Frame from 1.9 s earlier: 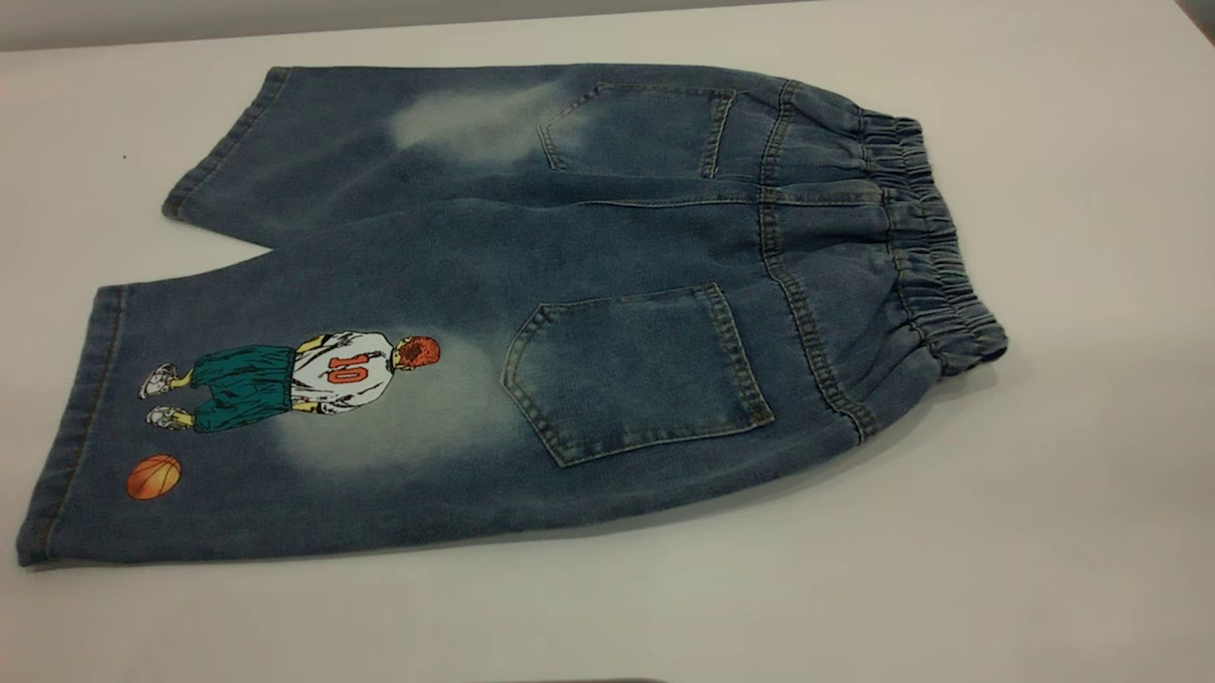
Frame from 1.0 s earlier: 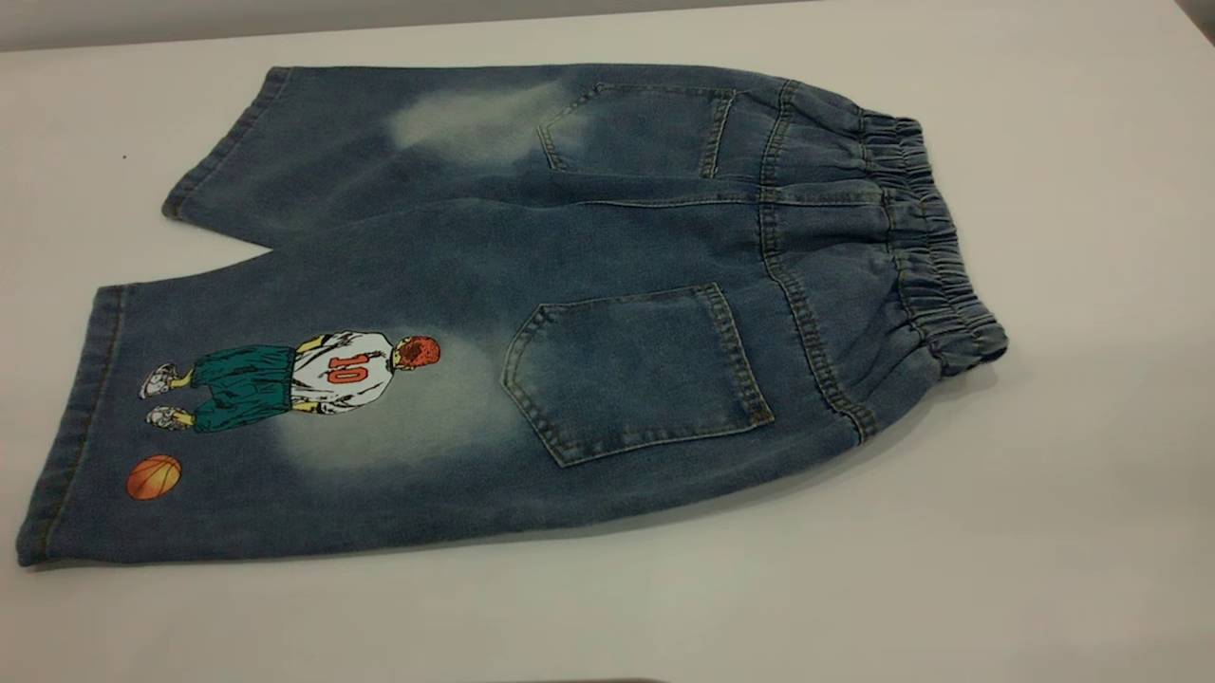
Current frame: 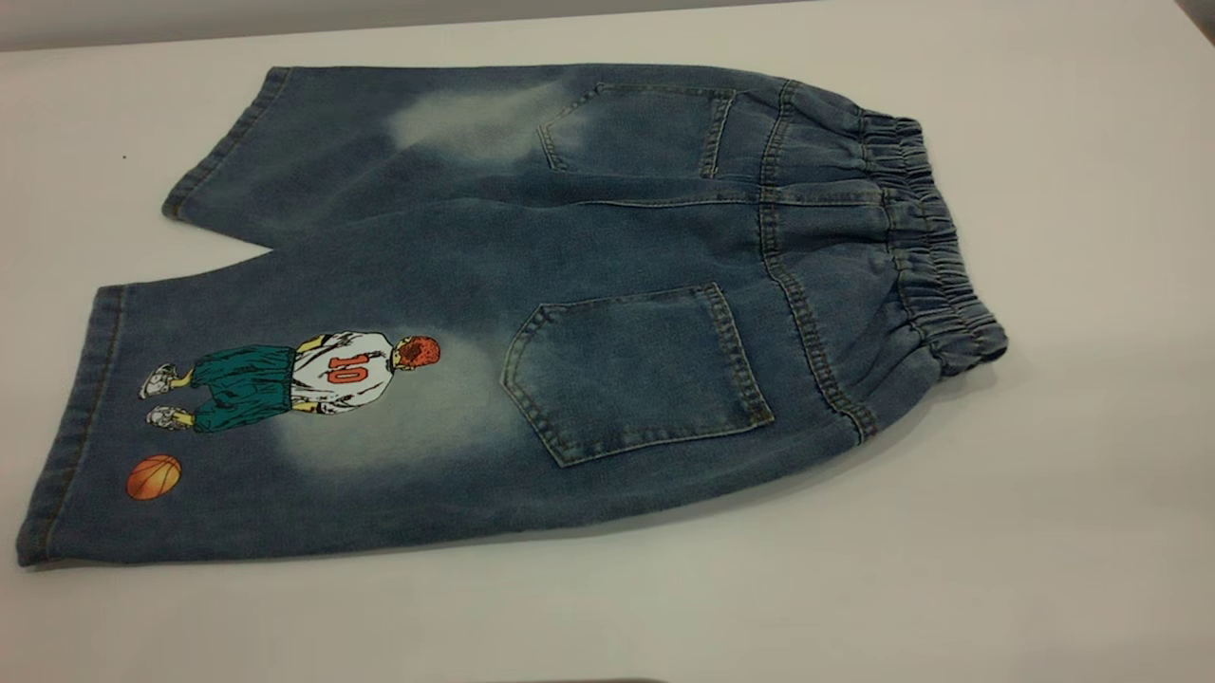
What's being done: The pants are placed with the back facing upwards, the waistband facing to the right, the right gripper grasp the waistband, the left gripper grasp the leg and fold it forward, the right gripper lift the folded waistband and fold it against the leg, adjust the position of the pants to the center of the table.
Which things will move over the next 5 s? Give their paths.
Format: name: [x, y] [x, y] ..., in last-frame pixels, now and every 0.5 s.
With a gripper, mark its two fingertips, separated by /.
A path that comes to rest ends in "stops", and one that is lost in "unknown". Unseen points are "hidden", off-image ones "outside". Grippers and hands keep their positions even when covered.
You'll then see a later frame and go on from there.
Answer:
robot's left gripper: outside outside outside outside outside outside outside outside outside outside outside/[21, 456]
robot's right gripper: outside outside outside outside [1010, 176]/[1094, 228] [925, 306]/[998, 356] [927, 311]/[990, 365] [901, 303]/[944, 349] [919, 320]/[922, 323] stops

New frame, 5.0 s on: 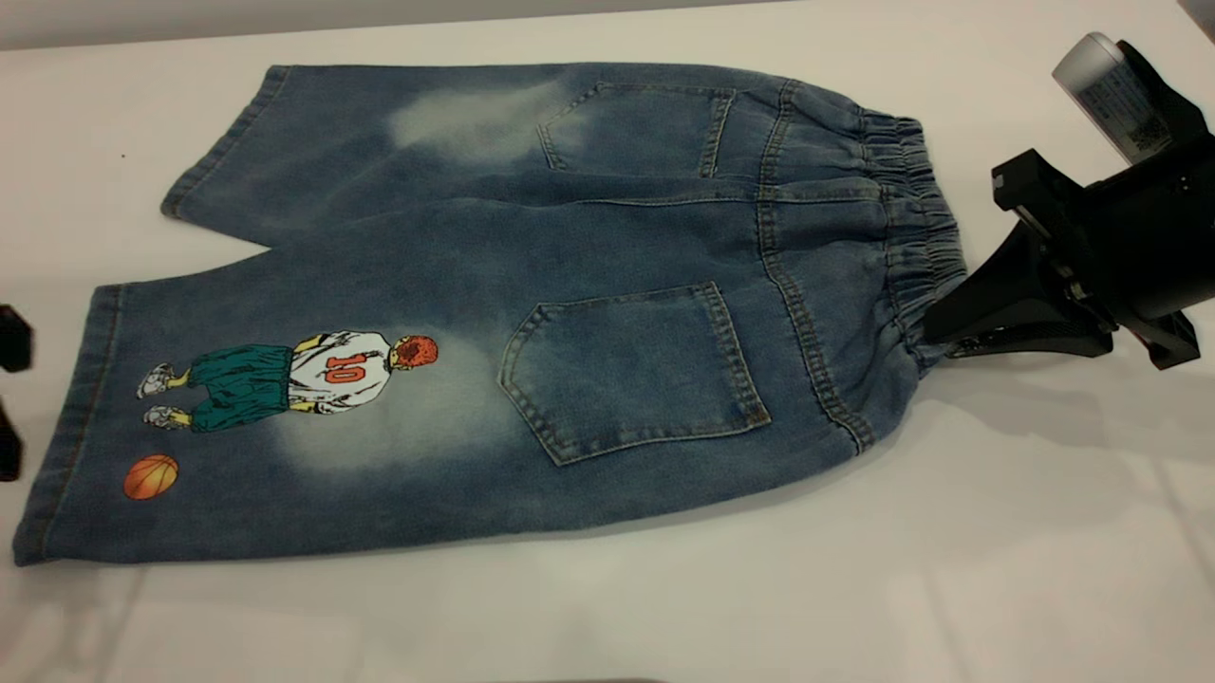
blue denim pants: [513, 307] [513, 307] [509, 305] [503, 280] [500, 244] [504, 204] [525, 193] [552, 175] [572, 152] [580, 142] [586, 130]
robot's left gripper: outside/[21, 456] [7, 543]/[90, 520] [43, 538]/[99, 523] [40, 475]/[49, 472] outside outside [67, 111]/[76, 110] [196, 28]/[203, 28] [238, 42]/[245, 43] [264, 47]/[270, 47] [298, 23]/[304, 23]
robot's right gripper: [919, 324]/[922, 327] [919, 325]/[922, 328] [920, 324]/[923, 327] [909, 316]/[911, 319] [953, 267]/[956, 270] [966, 169]/[969, 173] [946, 147]/[949, 150] [937, 91]/[940, 94] [961, 60]/[964, 62] [957, 70]/[960, 72] [943, 35]/[947, 37]

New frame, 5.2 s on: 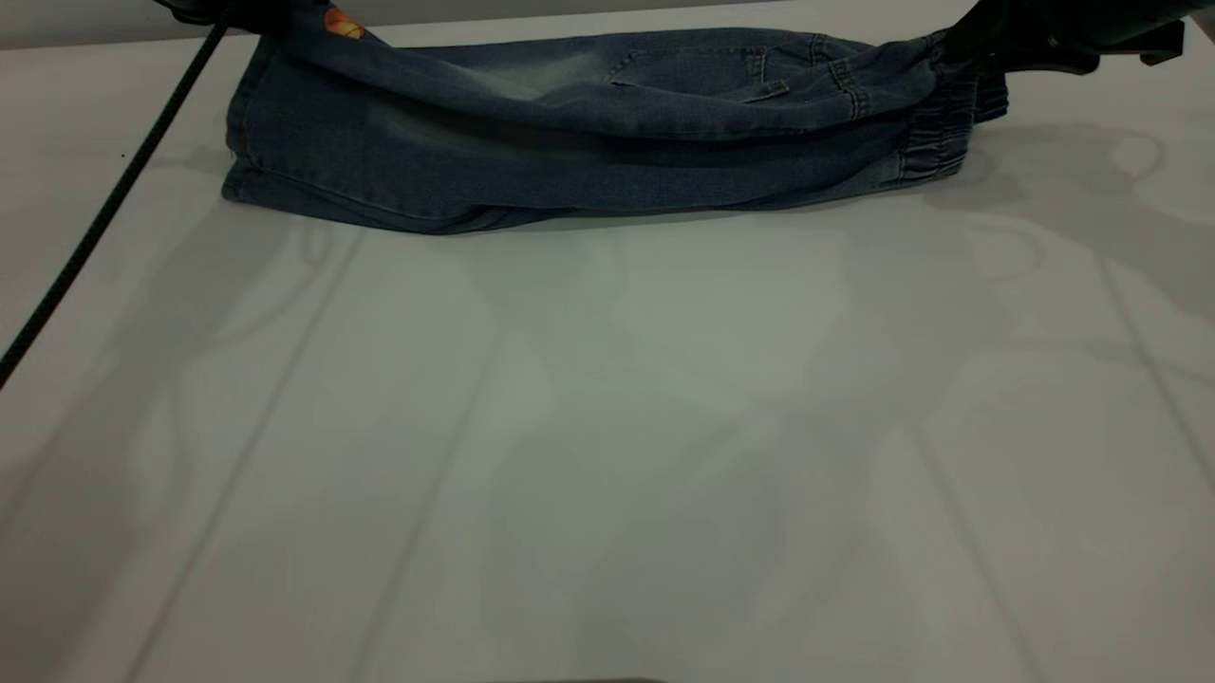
robot's left gripper: [301, 20]/[309, 21] outside/[336, 1] [291, 38]/[356, 56] [382, 70]/[444, 92] [407, 131]/[469, 149] [418, 118]/[479, 136] [437, 113]/[498, 130] [440, 111]/[501, 128] [446, 96]/[507, 114] [452, 84]/[512, 102] [452, 84]/[512, 102]
robot's right gripper: [939, 52]/[948, 57] [920, 35]/[988, 72] outside [879, 48]/[928, 98] [919, 83]/[975, 126] [860, 88]/[904, 142] [770, 82]/[813, 128] outside [839, 9]/[872, 66] [955, 63]/[997, 128] [936, 102]/[974, 167]

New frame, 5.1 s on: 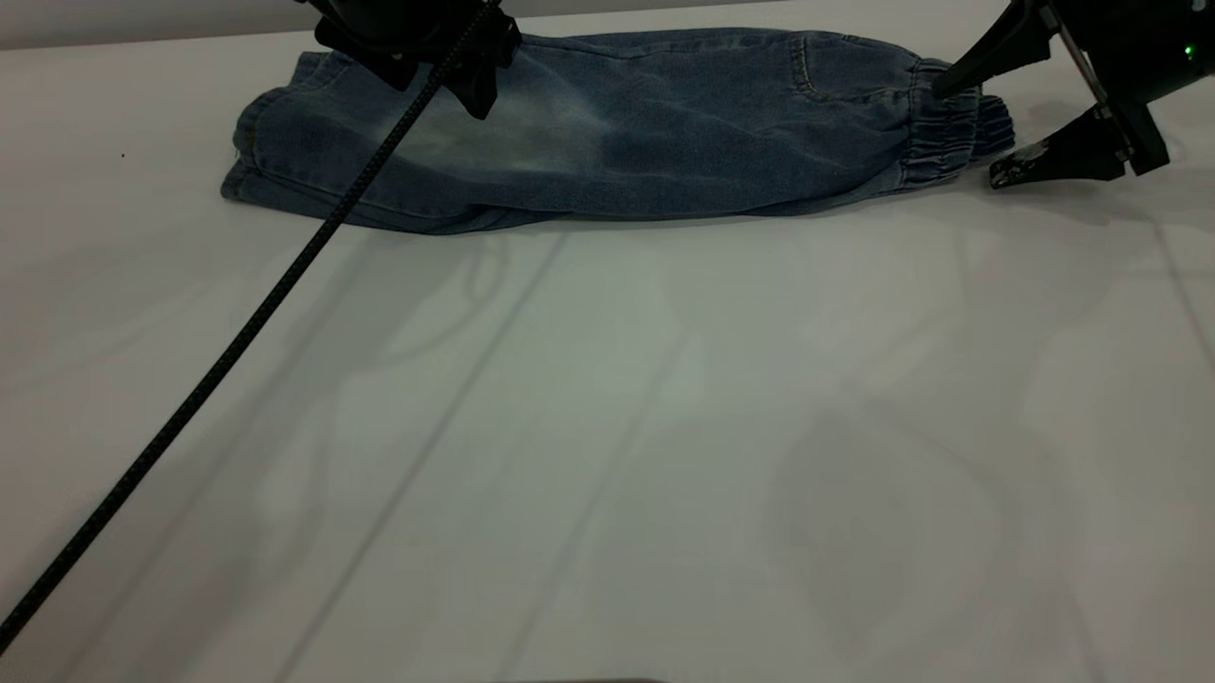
blue denim pants: [600, 129] [598, 129] [570, 122] [562, 118] [563, 113] [566, 102] [562, 99] [562, 99] [562, 99] [532, 99] [511, 101]
robot's left gripper: [452, 84]/[512, 102] [452, 84]/[513, 102] [460, 57]/[520, 73] [564, 87]/[621, 103] [598, 146]/[653, 161] [627, 152]/[683, 162] [591, 94]/[647, 110] outside/[490, 7] [412, 76]/[467, 89] [433, 129]/[487, 140] [476, 134]/[528, 137]
robot's right gripper: [934, 102]/[971, 167] [912, 75]/[933, 141] [901, 98]/[903, 106] [901, 51]/[903, 60] [901, 49]/[904, 57] outside outside outside outside outside outside

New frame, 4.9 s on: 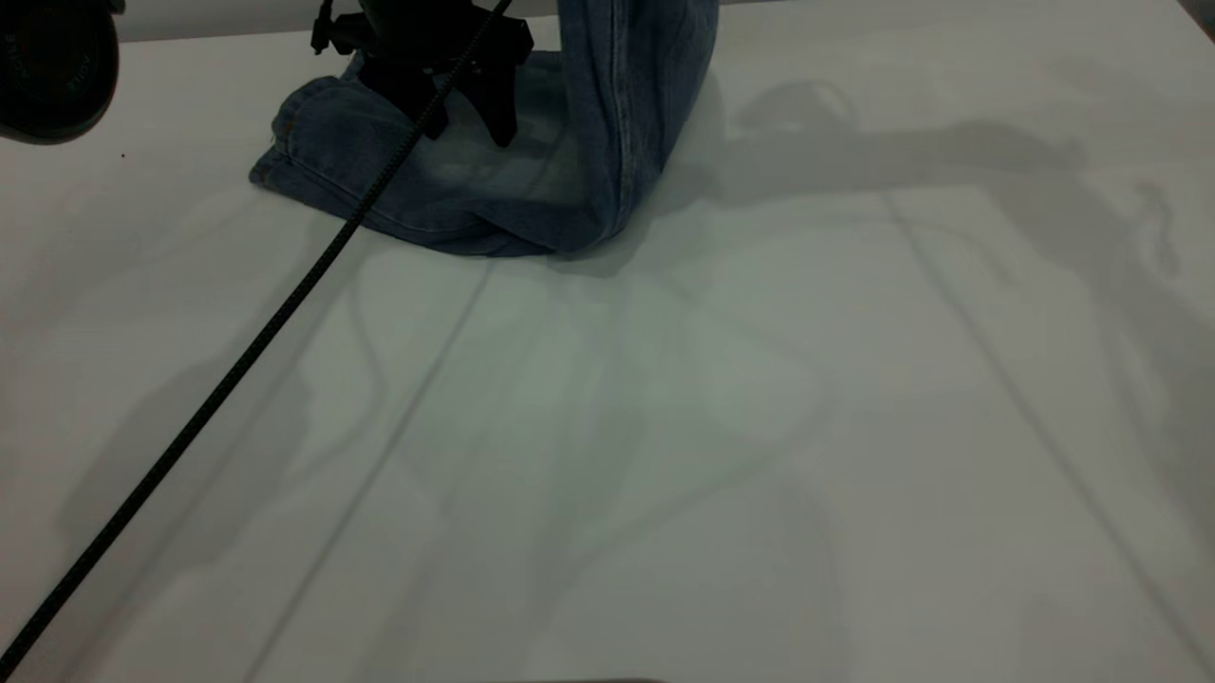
blue denim pants: [511, 101] [513, 101] [499, 108] [481, 121] [469, 129] [463, 131] [463, 131] [463, 131] [463, 131] [482, 136] [552, 160]
robot's left gripper: [476, 134]/[529, 137] [427, 28]/[483, 36] outside outside outside outside outside [414, 65]/[465, 79] [469, 112]/[493, 145] [485, 158]/[507, 191] [599, 192]/[645, 217]
robot's right gripper: outside outside outside outside outside/[422, 15] outside outside/[846, 30] [907, 61]/[983, 72] stops

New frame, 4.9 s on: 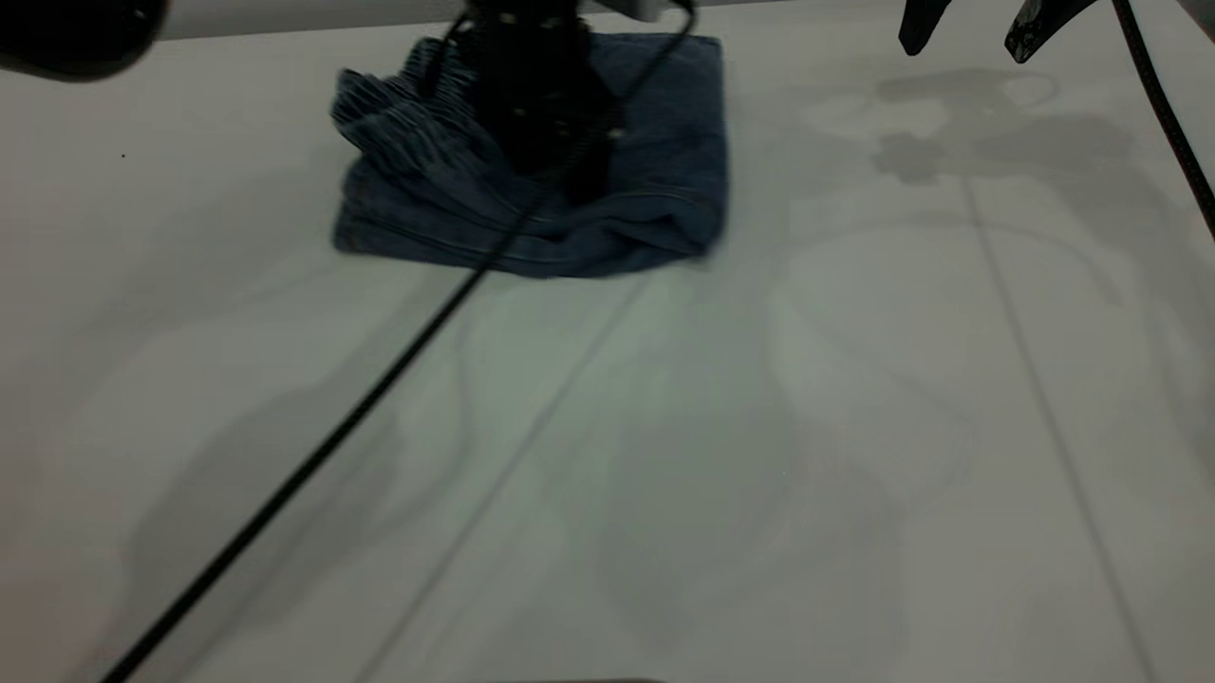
blue denim pants: [537, 156] [599, 175] [621, 182] stops
robot's left gripper: [568, 181]/[609, 207] [659, 213]/[711, 239] [652, 56]/[711, 80] outside outside outside outside outside outside outside outside
robot's right gripper: [910, 65]/[985, 75] [909, 64]/[984, 73] [912, 21]/[987, 30] outside outside outside outside outside outside outside outside

